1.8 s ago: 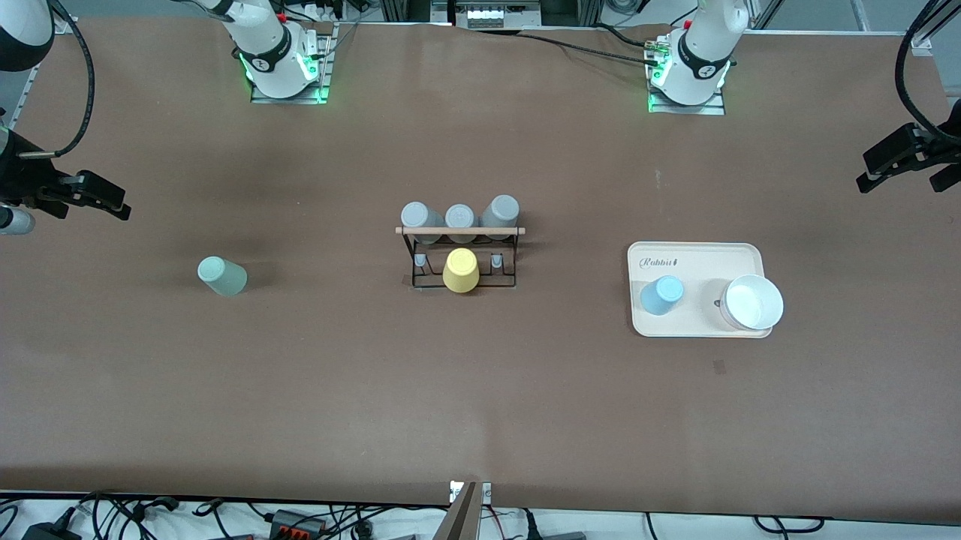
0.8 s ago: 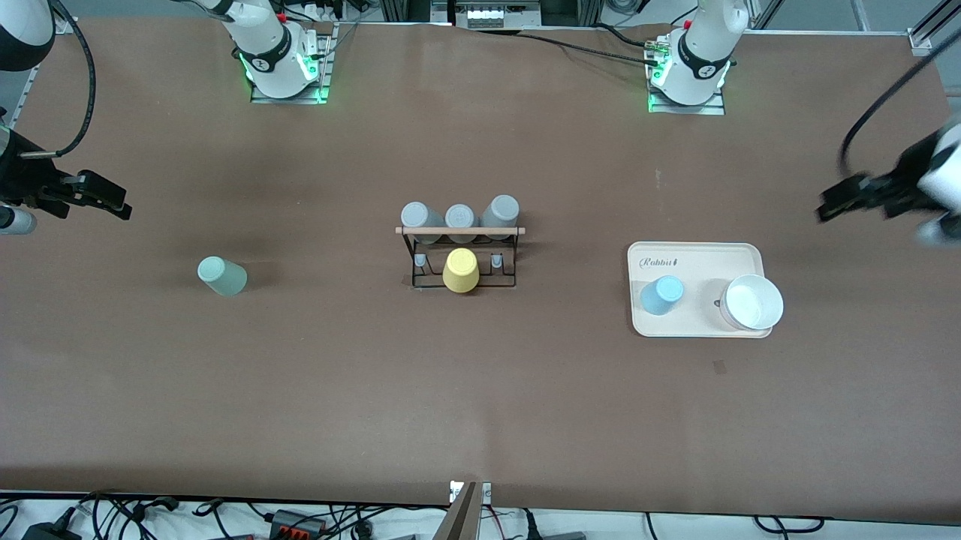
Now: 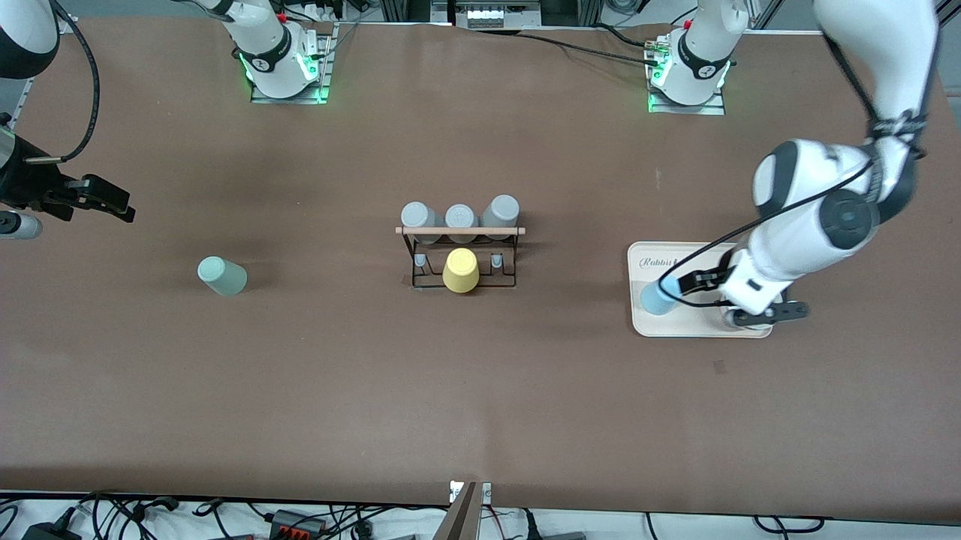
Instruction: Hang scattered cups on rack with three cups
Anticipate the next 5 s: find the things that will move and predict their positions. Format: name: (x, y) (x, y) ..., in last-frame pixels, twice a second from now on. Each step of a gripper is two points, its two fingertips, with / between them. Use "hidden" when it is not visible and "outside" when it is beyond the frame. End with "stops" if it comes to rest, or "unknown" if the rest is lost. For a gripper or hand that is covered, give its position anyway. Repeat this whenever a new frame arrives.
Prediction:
light blue cup: (661, 295) (661, 295) (652, 291) (641, 285) (631, 280) (564, 273) (506, 267) hidden hidden hidden hidden
robot's left gripper: (682, 291)/(726, 285) (651, 294)/(690, 289) (649, 294)/(680, 289) (661, 291)/(689, 287) (641, 276)/(673, 268) (536, 263)/(566, 250) (492, 256)/(521, 242) (490, 259)/(517, 245) (480, 266)/(507, 253) (480, 268)/(510, 254) (492, 270)/(534, 249)
robot's right gripper: (73, 216)/(129, 217) (72, 216)/(129, 217) (72, 216)/(129, 218) (72, 217)/(129, 218) (71, 218)/(128, 219) (79, 225)/(134, 226) (78, 230)/(134, 231) (76, 234)/(132, 235) (94, 245)/(148, 246) (102, 248)/(156, 248) (117, 253)/(169, 253)

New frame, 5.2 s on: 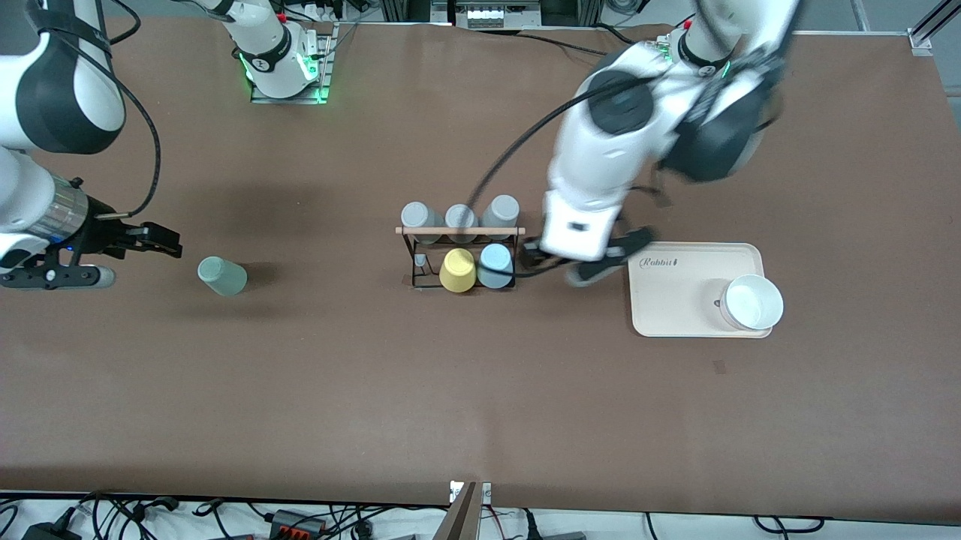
mint green cup: (222, 276) (222, 276) (222, 276) (222, 276) (222, 276) (245, 277) (286, 278) (328, 279) (358, 275) (388, 270) (417, 266)
robot's left gripper: (533, 269)/(577, 244) (706, 269)/(760, 245) (798, 246)/(864, 239) (825, 213)/(890, 214) (819, 196)/(884, 198) (838, 196)/(904, 198) (836, 194)/(902, 195) (833, 193)/(898, 195) stops
robot's right gripper: (125, 254)/(177, 253) (151, 278)/(200, 276) (178, 281)/(221, 280) (189, 276)/(230, 276) (193, 276)/(233, 275) (199, 282)/(227, 281) (218, 300)/(250, 294) (300, 272)/(335, 271) (370, 251)/(404, 257) (392, 247)/(424, 253) (398, 250)/(429, 257)

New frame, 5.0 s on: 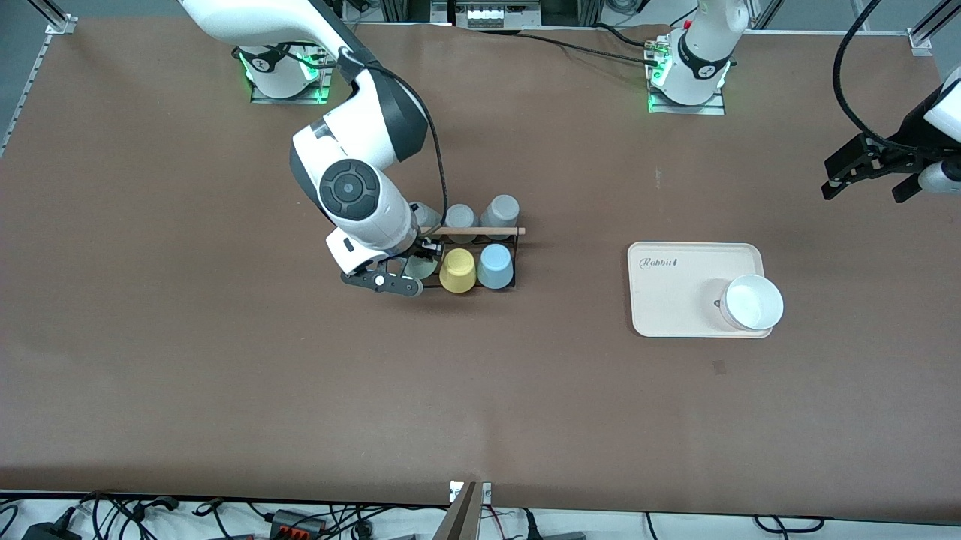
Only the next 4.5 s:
robot's right gripper: (398, 251)/(429, 257) (401, 258)/(432, 264) (404, 266)/(433, 272) (365, 267)/(410, 280) (226, 295)/(276, 307) (90, 285)/(144, 292) (33, 264)/(94, 265) (53, 230)/(113, 231) (64, 208)/(122, 209) (65, 205)/(123, 207)

